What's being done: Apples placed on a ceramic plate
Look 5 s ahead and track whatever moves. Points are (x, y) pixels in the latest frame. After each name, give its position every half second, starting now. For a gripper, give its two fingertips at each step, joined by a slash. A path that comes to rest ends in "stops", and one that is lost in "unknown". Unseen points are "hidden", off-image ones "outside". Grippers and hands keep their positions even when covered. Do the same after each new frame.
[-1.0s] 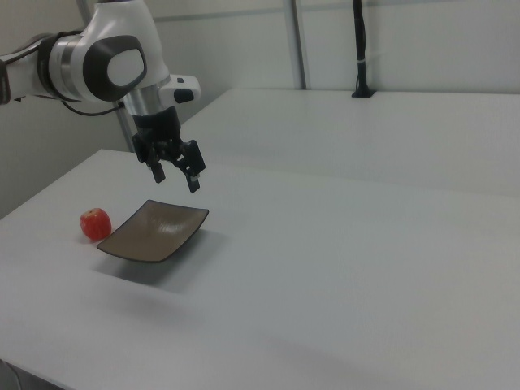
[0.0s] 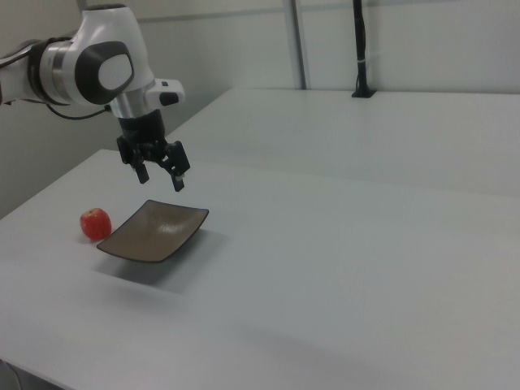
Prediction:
red apple: (96, 224) (96, 224) (96, 224) (96, 224) (96, 224) (96, 224) (99, 219) (108, 203) (116, 187) (129, 193) (143, 217)
gripper: (180, 190)/(148, 183) (148, 171)/(114, 168) (119, 172)/(86, 172) (105, 187)/(73, 192) (103, 200)/(72, 207) (109, 210)/(78, 218) (105, 215)/(83, 221) (105, 208)/(83, 214) (116, 173)/(94, 178) (144, 184)/(123, 189) (156, 211)/(134, 216)

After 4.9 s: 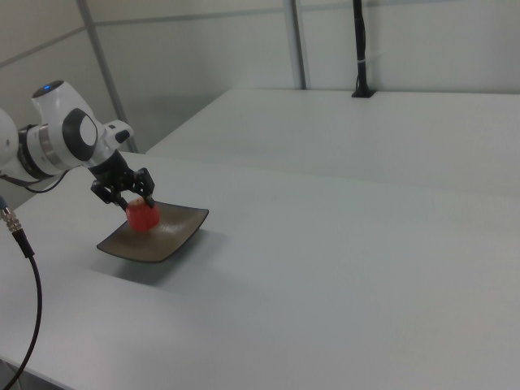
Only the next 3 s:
red apple: (142, 215) (146, 223) (150, 231) (154, 238) stops
gripper: (152, 205)/(130, 210) (164, 214)/(134, 221) (165, 212)/(134, 219) (168, 199)/(137, 203) (174, 189)/(143, 185) (183, 197)/(149, 193) (183, 197)/(149, 192)

